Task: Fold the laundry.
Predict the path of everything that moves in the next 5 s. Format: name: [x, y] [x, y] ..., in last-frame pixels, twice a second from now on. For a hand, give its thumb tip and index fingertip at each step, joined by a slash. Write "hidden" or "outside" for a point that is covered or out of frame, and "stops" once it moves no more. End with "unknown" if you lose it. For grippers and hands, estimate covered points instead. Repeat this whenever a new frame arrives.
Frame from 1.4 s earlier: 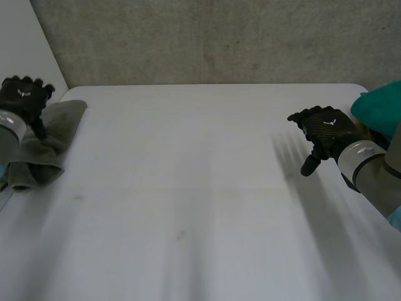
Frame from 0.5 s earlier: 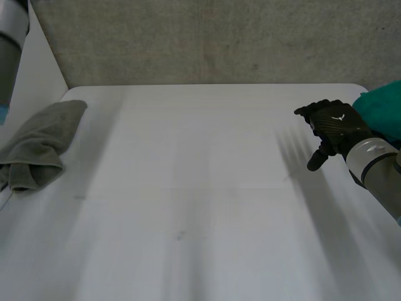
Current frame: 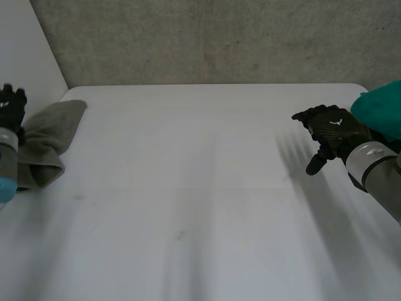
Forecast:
gray towel: [41, 145] [41, 145] [41, 145] [42, 139] [47, 105] [100, 125] [181, 158] [193, 89] [206, 60] [213, 162] [208, 163]
left robot hand: [21, 143]/[24, 95] [24, 144]/[29, 98] [28, 145]/[34, 101] [30, 131]/[38, 93] [29, 57]/[35, 38] [82, 53]/[84, 40] [162, 113]/[160, 92] outside outside [130, 155]/[134, 133] [115, 181]/[129, 133]
right robot hand: [309, 172]/[293, 117] [308, 174]/[292, 119] [308, 175]/[292, 121] [308, 176]/[292, 122] [309, 175]/[293, 121] [312, 172]/[297, 118] [311, 141]/[297, 95] [303, 72]/[289, 45] [292, 50]/[277, 37] [274, 180]/[255, 158] [269, 153]/[254, 136]

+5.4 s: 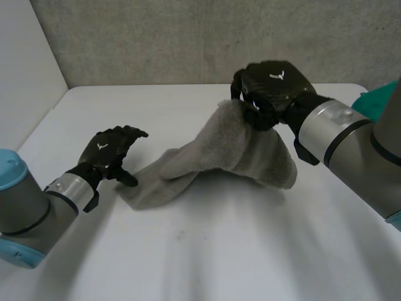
gray towel: [219, 152] [219, 152] [223, 144] [184, 125] [115, 101] [75, 88] [136, 120] [190, 148] [216, 163] [212, 163] [199, 118]
left robot hand: [135, 184]/[147, 135] [152, 203]/[165, 151] [165, 181]/[172, 152] outside outside outside outside [104, 138]/[107, 121] [125, 146]/[128, 130] [125, 146]/[129, 130] [71, 70]/[77, 58]
right robot hand: [252, 119]/[236, 100] [244, 108]/[227, 89] [251, 94]/[235, 73] [251, 103]/[236, 73] [244, 127]/[231, 86] [216, 159]/[205, 107] [236, 147]/[223, 115] [261, 137]/[246, 115] [305, 134]/[286, 81] [292, 173]/[281, 136] [332, 108]/[324, 85]

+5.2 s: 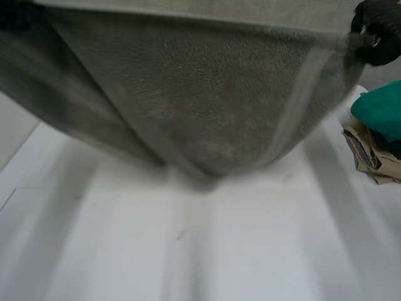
gray towel: [191, 88] [186, 112] [186, 123] [187, 134] [187, 143] [187, 143] [187, 143] [191, 148] [199, 166] [205, 157] [202, 156]
left robot hand: [34, 19]/[41, 9] [70, 31]/[69, 18] [71, 82]/[75, 59] [71, 132]/[82, 100] [76, 173]/[90, 136] [98, 179]/[107, 152] [93, 182]/[103, 150] [97, 184]/[98, 168] [75, 185]/[85, 167] [102, 117]/[108, 98] [99, 112]/[109, 66]
right robot hand: [362, 55]/[355, 36] [323, 48]/[318, 26] [323, 86]/[317, 68] [323, 123]/[316, 110] [323, 153]/[316, 144] [322, 156]/[315, 147] [322, 157]/[314, 147] [326, 169]/[315, 158] [344, 200]/[323, 184] [325, 157]/[315, 137] [319, 147]/[307, 104]

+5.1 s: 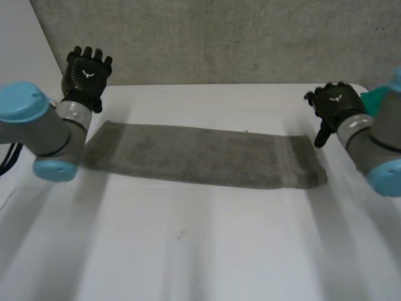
gray towel: [202, 156] [222, 159] [222, 163] [204, 166] [199, 164] [183, 160] [184, 166] [177, 169] stops
left robot hand: [98, 110]/[109, 60] [99, 135]/[113, 80] [98, 138]/[112, 81] [102, 139]/[117, 82] [125, 136]/[142, 77] [127, 132]/[143, 71] [178, 143]/[194, 86] [162, 171]/[172, 130] [142, 147]/[160, 98] [144, 131]/[175, 71] [155, 141]/[194, 81]
right robot hand: [318, 145]/[306, 97] [345, 181]/[334, 153] [285, 181]/[268, 160] [193, 192]/[167, 170] [239, 189]/[223, 165] [185, 181]/[160, 147] [225, 164]/[215, 117] [213, 183]/[203, 136] [202, 186]/[183, 139] [198, 184]/[175, 136] [196, 187]/[174, 140]

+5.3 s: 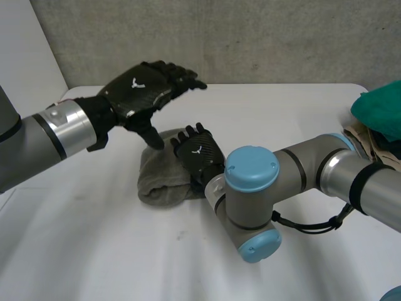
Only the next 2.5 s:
gray towel: [177, 167] [177, 167] [189, 153] [211, 165] [216, 168] [225, 142]
left robot hand: [161, 147]/[206, 87] [159, 127]/[195, 61] [153, 119]/[190, 51] [156, 126]/[195, 58] [159, 131]/[197, 64] [157, 128]/[195, 60]
right robot hand: [195, 189]/[174, 142] [193, 195]/[173, 151] [205, 153]/[189, 120] [235, 177]/[218, 135] [233, 201]/[217, 157] [241, 161]/[226, 125]

